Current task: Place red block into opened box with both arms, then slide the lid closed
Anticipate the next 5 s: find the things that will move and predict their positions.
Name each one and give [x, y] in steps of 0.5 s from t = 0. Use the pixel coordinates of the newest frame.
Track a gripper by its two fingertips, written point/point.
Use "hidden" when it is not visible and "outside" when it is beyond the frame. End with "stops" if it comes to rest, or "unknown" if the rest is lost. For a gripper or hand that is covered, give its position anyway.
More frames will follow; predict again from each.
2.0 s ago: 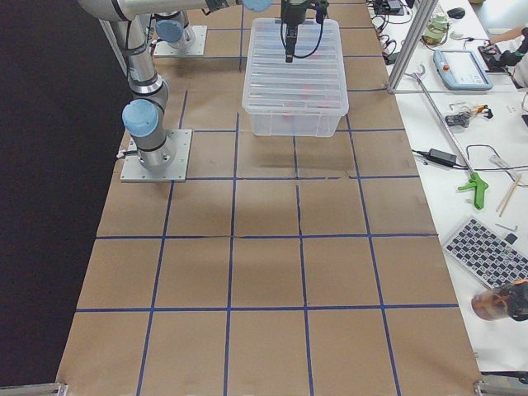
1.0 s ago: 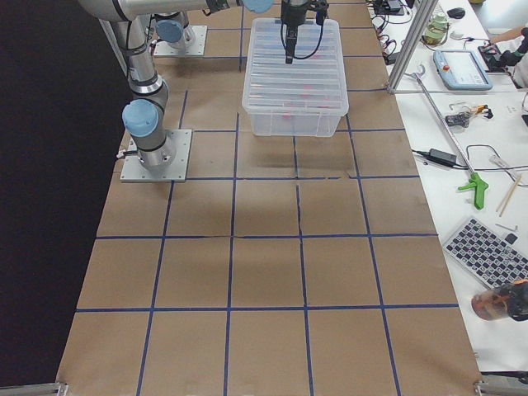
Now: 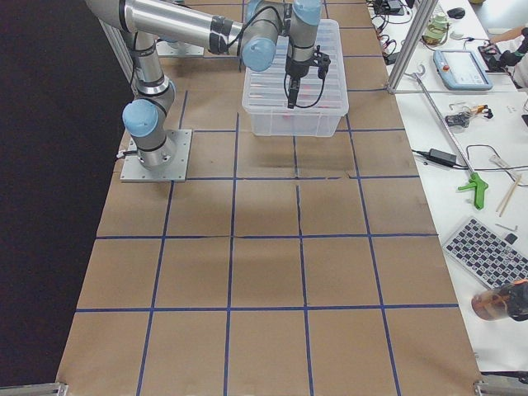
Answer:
clear plastic lid: [295, 64] [295, 64] [295, 64] [295, 64] [296, 70] [296, 75] [296, 81] [296, 89] [296, 96] [296, 101] [295, 105]
robot's left gripper: outside outside outside outside outside outside/[274, 1] outside/[279, 2] [298, 9]/[282, 10] [299, 18]/[283, 18] [300, 26]/[284, 25] [299, 31]/[283, 29]
robot's right gripper: [293, 89]/[290, 107] [286, 101]/[283, 118] [283, 105]/[280, 122] [283, 109]/[282, 127] [284, 115]/[284, 134] [284, 123]/[284, 142] [283, 130]/[284, 150] [283, 138]/[283, 159] [282, 147]/[283, 167] [280, 154]/[280, 175] [279, 158]/[278, 179]

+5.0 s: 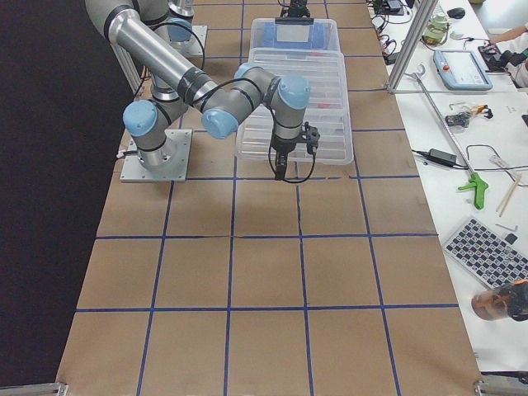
robot's left gripper: [299, 31]/[283, 29] [295, 33]/[284, 31] [294, 32]/[288, 31] [294, 19]/[288, 18] [292, 3]/[285, 2] [294, 12]/[287, 12] [294, 28]/[287, 28] [295, 46]/[288, 46] [293, 59]/[287, 59] [296, 58]/[287, 58] [299, 36]/[281, 36]
robot's right gripper: [279, 158]/[277, 179] [282, 154]/[281, 176] [296, 124]/[295, 144] [298, 77]/[297, 95] [288, 49]/[288, 65] [283, 45]/[282, 62] stops

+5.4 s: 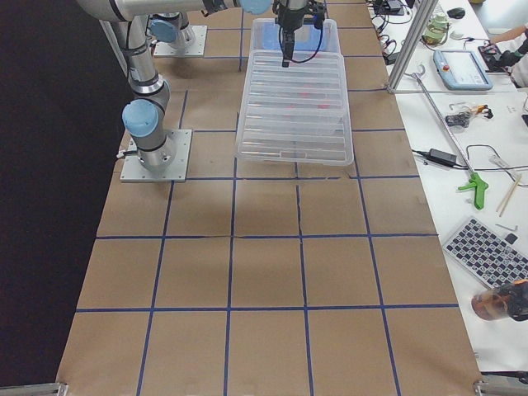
clear plastic lid: [295, 106] [295, 106] [295, 106] [295, 106] [295, 106] [295, 106] [295, 106] [296, 102] [297, 99] [297, 94] [296, 89]
robot's left gripper: [294, 12]/[275, 11] outside outside outside outside stops
robot's right gripper: [287, 54]/[287, 72] [292, 83]/[291, 103] [293, 123]/[291, 144] [286, 159]/[283, 181] [280, 172]/[276, 194] [277, 171]/[272, 192] [277, 166]/[273, 188] [279, 161]/[275, 183] [281, 154]/[278, 176] [281, 147]/[280, 168] [281, 141]/[281, 162]

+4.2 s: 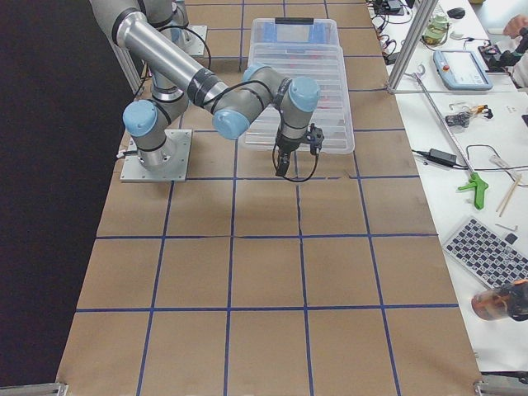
clear plastic lid: [297, 97] [297, 92] [296, 87] [296, 82] [296, 79] [296, 75] [296, 71] [296, 66] stops
robot's right gripper: [281, 152]/[279, 173] [281, 144]/[280, 165] [281, 139]/[280, 160] [279, 133]/[279, 153] [279, 130]/[279, 150] [278, 124]/[277, 144] [277, 117]/[276, 137] [276, 114]/[275, 134] [276, 110]/[276, 131] [279, 107]/[279, 127] [289, 93]/[290, 113]

